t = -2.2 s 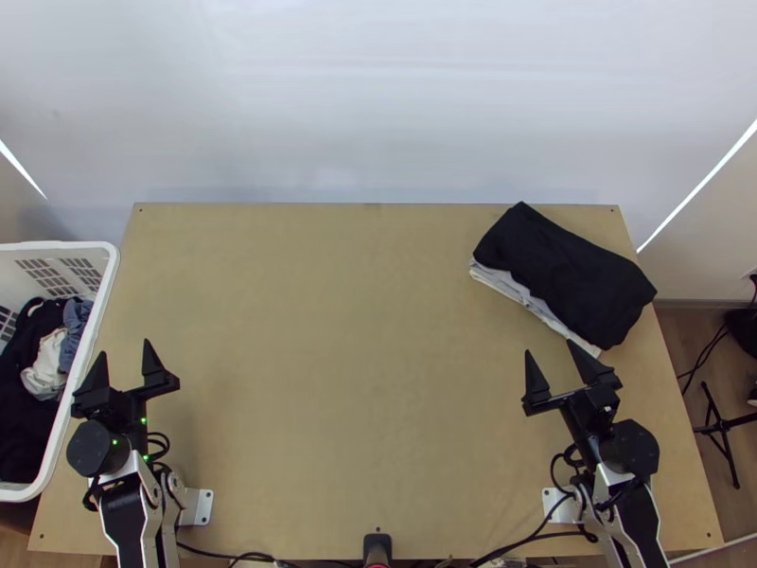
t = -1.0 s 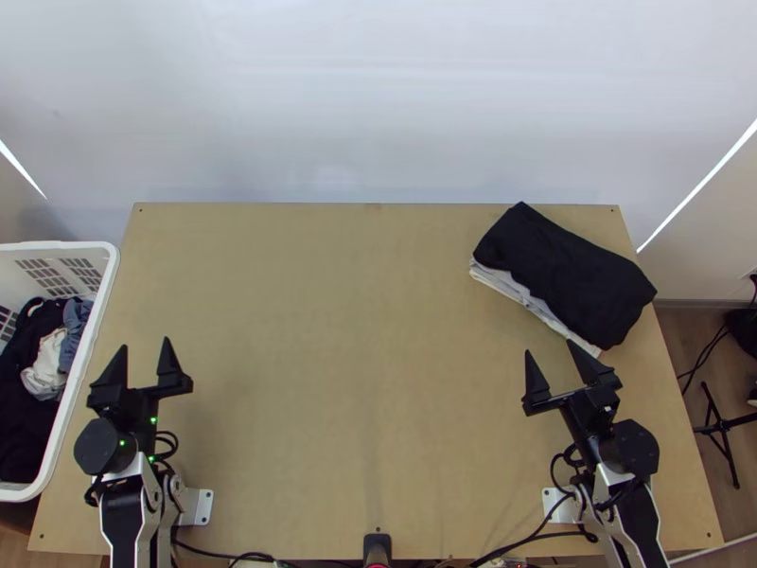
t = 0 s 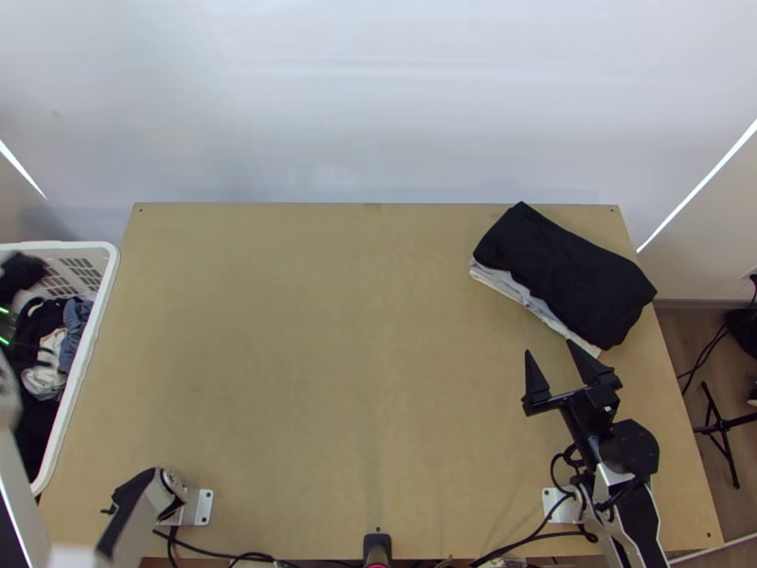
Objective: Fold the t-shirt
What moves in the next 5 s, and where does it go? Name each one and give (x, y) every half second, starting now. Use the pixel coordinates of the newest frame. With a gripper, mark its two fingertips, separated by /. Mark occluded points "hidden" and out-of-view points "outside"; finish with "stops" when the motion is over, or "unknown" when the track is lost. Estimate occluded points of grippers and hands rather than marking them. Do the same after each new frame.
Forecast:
black t-shirt: (18, 420) (18, 420) (18, 420) (17, 419) (17, 396) (38, 328) (117, 274) (241, 304) (287, 319) (314, 330) (324, 335)
robot's left gripper: outside/(18, 256) outside outside/(21, 380) (1, 397)/(4, 396) outside outside (207, 195)/(207, 195) (370, 268)/(370, 268) (432, 280)/(470, 298) (253, 219)/(299, 227) (168, 310)/(210, 313)

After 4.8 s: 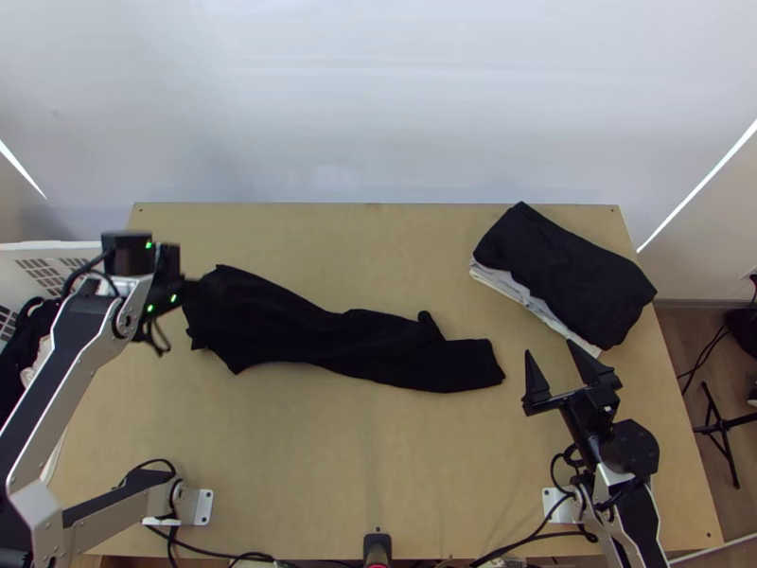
black t-shirt: (324, 335) (324, 335) (323, 333) (284, 312) (311, 322) (334, 349) (345, 359) stops
robot's left gripper: (181, 277)/(224, 281) (172, 320)/(211, 322) (191, 290)/(192, 290) (154, 210)/(154, 210) (296, 257)/(296, 257) (395, 318)/(395, 318) (451, 357)/(451, 357) (446, 341)/(482, 373) (411, 278)/(452, 297) (279, 219)/(319, 216) (198, 220)/(239, 207)

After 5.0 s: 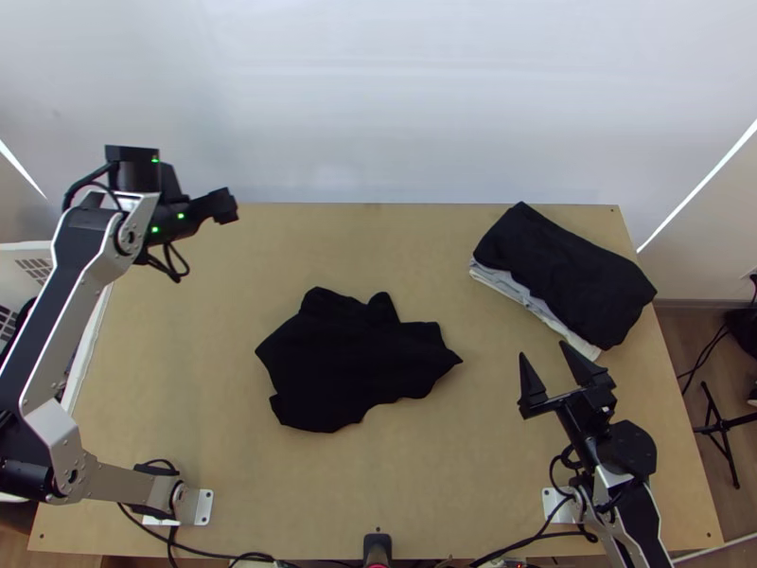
black t-shirt: (349, 360) (349, 360) (349, 360) (349, 360) (349, 360) (359, 349) (376, 330) (393, 311) (408, 319) (429, 323) (441, 328)
robot's left gripper: (198, 220)/(239, 207) (180, 229)/(220, 213) (176, 234)/(216, 218) (174, 242)/(213, 225) (169, 247)/(208, 229) (167, 243)/(205, 225) (166, 237)/(204, 219) (185, 234)/(223, 219) (269, 252)/(308, 249) (348, 289)/(384, 295) (381, 315)/(397, 321)
robot's right gripper: (517, 354)/(559, 341) (505, 349)/(540, 340) (494, 323)/(518, 343) (469, 342)/(486, 374) (446, 356)/(462, 380) (446, 359)/(452, 367) (451, 289)/(451, 289) (436, 195)/(437, 195) (488, 275)/(489, 275) (536, 286)/(536, 287) (551, 304)/(551, 304)

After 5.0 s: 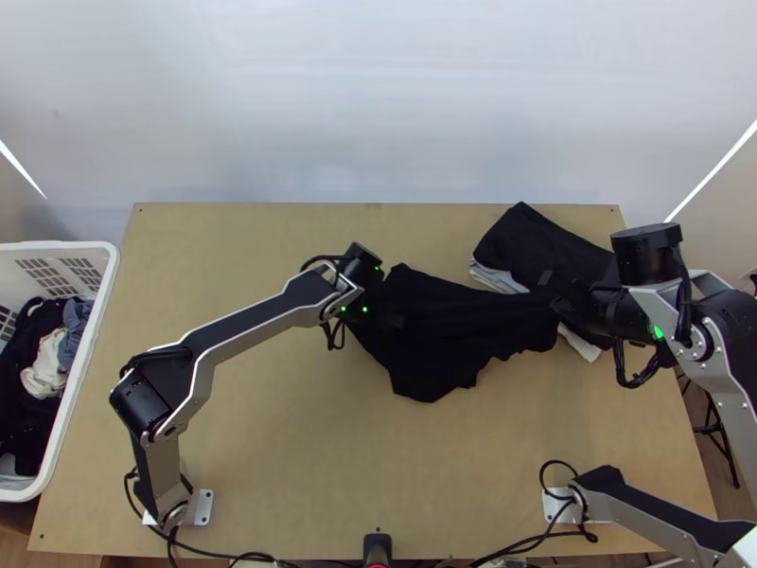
black t-shirt: (441, 328) (440, 325) (439, 322) (439, 324) (439, 323) (410, 286) (363, 256) (370, 310) (367, 310) (365, 310) (355, 289)
robot's left gripper: (381, 315)/(397, 321) (354, 258)/(354, 258) (328, 235)/(360, 232) (385, 272)/(416, 268) (406, 285)/(408, 285) (362, 216)/(363, 216) (260, 186)/(261, 186) (279, 297)/(313, 287) (237, 265)/(273, 263) (251, 279)/(272, 282) (267, 261)/(267, 261)
robot's right gripper: (551, 304)/(551, 304) (549, 280)/(550, 281) (534, 271)/(534, 271) (528, 275)/(529, 275) (530, 271)/(530, 271) (536, 271)/(536, 271) (531, 277)/(531, 277) (530, 285)/(530, 285) (529, 285)/(529, 285) (529, 280)/(530, 280) (535, 274)/(535, 274)

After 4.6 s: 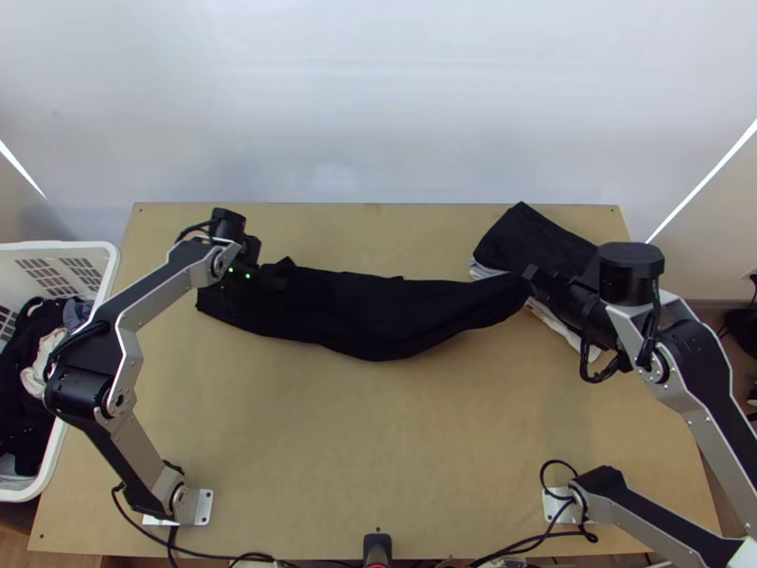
black t-shirt: (364, 310) (353, 283) (341, 256) (329, 230) (341, 284) (345, 321) (338, 333) (338, 332) (338, 331) (337, 330) (346, 308)
robot's left gripper: (263, 285)/(271, 287) (258, 243)/(258, 243) (234, 203)/(234, 203) (121, 97)/(121, 97) (153, 230)/(153, 230) (217, 374)/(218, 374) (207, 395)/(240, 394) (209, 385)/(237, 385) (221, 392)/(239, 392) (230, 374)/(230, 374) (202, 226)/(202, 226)
robot's right gripper: (530, 278)/(530, 278) (536, 273)/(536, 273) (537, 273)/(537, 273) (545, 256)/(545, 256) (543, 271)/(543, 271) (532, 276)/(533, 276) (522, 271)/(522, 271) (518, 271)/(518, 271) (518, 269)/(518, 269) (521, 266)/(521, 266) (520, 261)/(521, 261)

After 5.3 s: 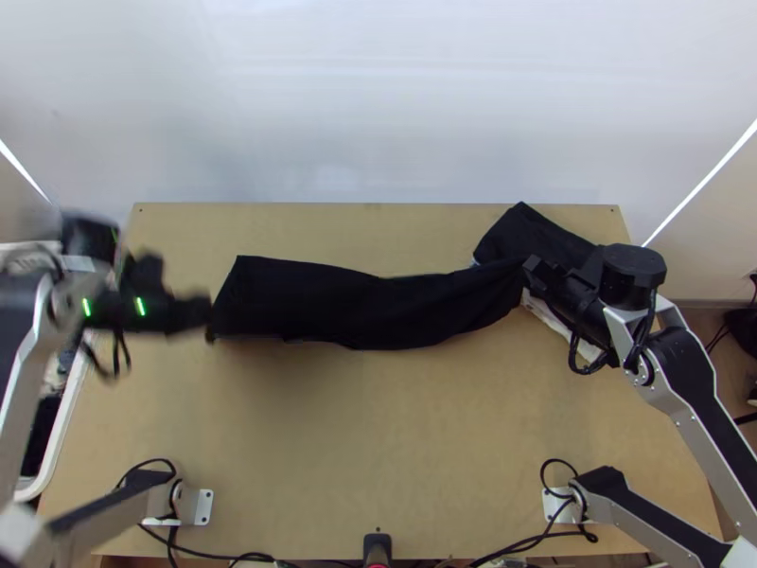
black t-shirt: (355, 304) (334, 334) (334, 342) (334, 344) (334, 344) (334, 344) (334, 343) (334, 343) (336, 337) (344, 322) (338, 259)
robot's left gripper: (229, 330)/(229, 330) (252, 436)/(252, 436) (274, 457)/(280, 458) (270, 407)/(305, 413) (244, 403)/(275, 411) (247, 402)/(266, 410) (254, 399)/(273, 409) (251, 405)/(269, 415) (254, 410)/(259, 413) (264, 331)/(264, 331) (180, 186)/(180, 186)
robot's right gripper: (524, 262)/(524, 262) (518, 267)/(518, 268) (515, 269)/(515, 269) (516, 267)/(516, 267) (516, 263)/(516, 263) (516, 260)/(516, 260) (517, 258)/(517, 258) (521, 259)/(521, 259) (523, 256)/(523, 256) (533, 258)/(533, 258) (532, 191)/(532, 191)

